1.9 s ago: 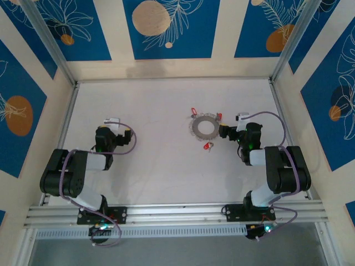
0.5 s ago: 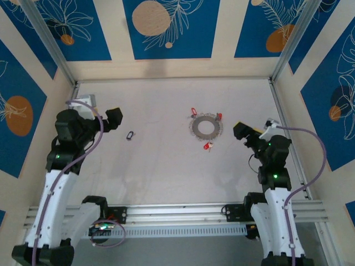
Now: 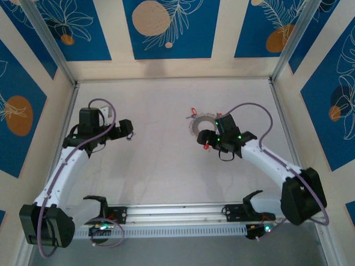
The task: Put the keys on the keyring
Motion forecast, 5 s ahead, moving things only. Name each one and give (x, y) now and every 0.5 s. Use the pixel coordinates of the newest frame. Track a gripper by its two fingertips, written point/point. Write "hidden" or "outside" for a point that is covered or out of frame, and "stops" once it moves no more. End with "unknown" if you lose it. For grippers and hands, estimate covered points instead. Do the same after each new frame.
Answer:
metal keyring disc with red-tagged keys: (206, 127) (206, 127) (206, 127) (206, 127) (206, 127) (198, 127) (182, 141) (172, 151) (172, 151) (180, 150) (183, 150)
robot's left gripper: (113, 131)/(130, 126) (109, 132)/(127, 127) (115, 130)/(132, 124) (133, 119)/(151, 119) (130, 114)/(149, 116) (128, 113)/(148, 116) (129, 114)/(148, 117) (132, 115)/(151, 119) (134, 115)/(153, 120) (135, 115)/(154, 121) (137, 116)/(156, 122)
robot's right gripper: (201, 138)/(216, 143) (218, 118)/(227, 125) (201, 112)/(210, 116) (193, 116)/(200, 118) (192, 120)/(202, 124) (182, 123)/(192, 126) (165, 145)/(175, 146) (182, 153)/(189, 154) (179, 166)/(188, 167) (194, 149)/(203, 153) (190, 158)/(196, 160)

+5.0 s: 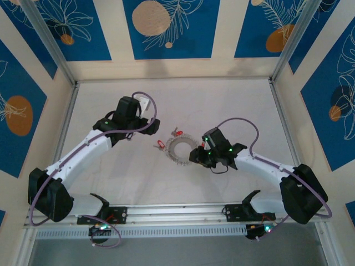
metal keyring disc with red-tagged keys: (183, 150) (183, 150) (183, 150) (182, 150) (182, 150) (182, 150) (182, 150) (185, 144) (185, 154) (181, 158) (182, 166)
robot's left gripper: (137, 116)/(156, 122) (137, 116)/(156, 123) (137, 116)/(156, 123) (137, 116)/(156, 124) (137, 116)/(156, 124) (138, 116)/(157, 124) (138, 116)/(157, 125) (152, 122)/(166, 134) (168, 132)/(176, 146) (178, 145)/(180, 157) (179, 149)/(180, 158)
robot's right gripper: (190, 158)/(196, 160) (183, 162)/(186, 164) (180, 162)/(183, 164) (179, 161)/(182, 163) (179, 162)/(181, 164) (177, 161)/(179, 163) (179, 161)/(180, 162) (187, 146)/(188, 146) (195, 153)/(195, 153) (189, 151)/(190, 150) (183, 156)/(183, 156)

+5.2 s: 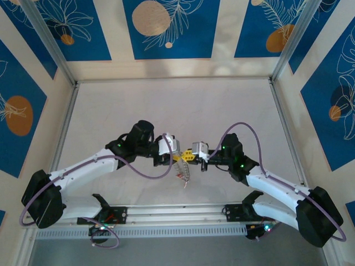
robot's left gripper: (179, 151)/(180, 158) (179, 156)/(179, 157) (178, 158)/(178, 158) (177, 159)/(177, 159) (177, 160)/(177, 160) (177, 160)/(177, 160) (177, 161)/(177, 161) (176, 162)/(176, 162) (175, 160)/(174, 164) (175, 156)/(174, 162) (176, 157)/(176, 160)
robot's right gripper: (182, 156)/(182, 156) (180, 155)/(180, 154) (183, 157)/(184, 152) (185, 163)/(185, 160) (182, 167)/(182, 159) (179, 164)/(180, 154) (182, 164)/(183, 157) (180, 163)/(180, 160) (177, 162)/(177, 161) (180, 159)/(180, 158) (180, 159)/(180, 158)

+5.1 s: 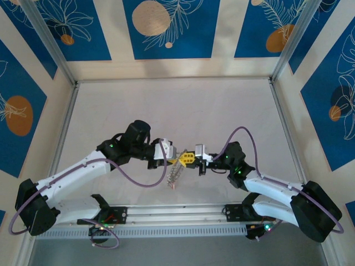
robot's right gripper: (179, 159)/(180, 158) (180, 160)/(180, 157) (177, 164)/(178, 158) (174, 164)/(175, 158) (174, 160)/(174, 159) (176, 162)/(176, 161) (177, 163)/(178, 159) (179, 161)/(180, 157) stops

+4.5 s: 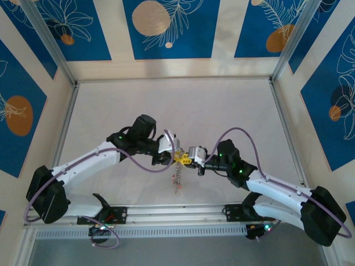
robot's right gripper: (180, 159)/(180, 159) (180, 160)/(180, 160) (181, 161)/(183, 155) (182, 160)/(183, 156) (182, 159)/(182, 158) (187, 155)/(187, 155) (185, 161)/(186, 155) (182, 163)/(182, 159) (181, 160)/(181, 160) (184, 157)/(184, 157) (185, 158)/(185, 157)

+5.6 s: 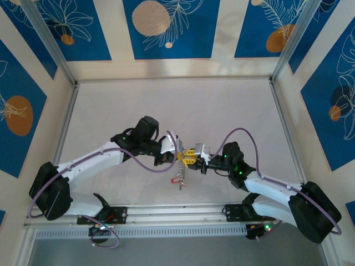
metal keyring disc with red-tagged keys: (181, 168) (181, 168) (181, 168) (180, 168) (180, 168) (181, 168) (183, 171) (185, 175) (186, 172) (187, 169) (188, 166)
robot's left gripper: (181, 157)/(181, 157) (181, 157)/(181, 158) (180, 158)/(180, 158) (180, 158)/(180, 158) (180, 158)/(180, 158) (180, 157)/(180, 159) (178, 154)/(177, 161) (176, 155)/(176, 163) (176, 155)/(176, 161) (169, 142)/(171, 151) (130, 128)/(139, 127)
robot's right gripper: (183, 159)/(184, 155) (183, 159)/(183, 158) (183, 159)/(183, 159) (183, 160)/(183, 155) (181, 160)/(182, 157) (182, 158)/(182, 158) (186, 164)/(186, 163) (189, 163)/(189, 163) (189, 162)/(189, 162) (189, 159)/(189, 158) (190, 156)/(191, 155)

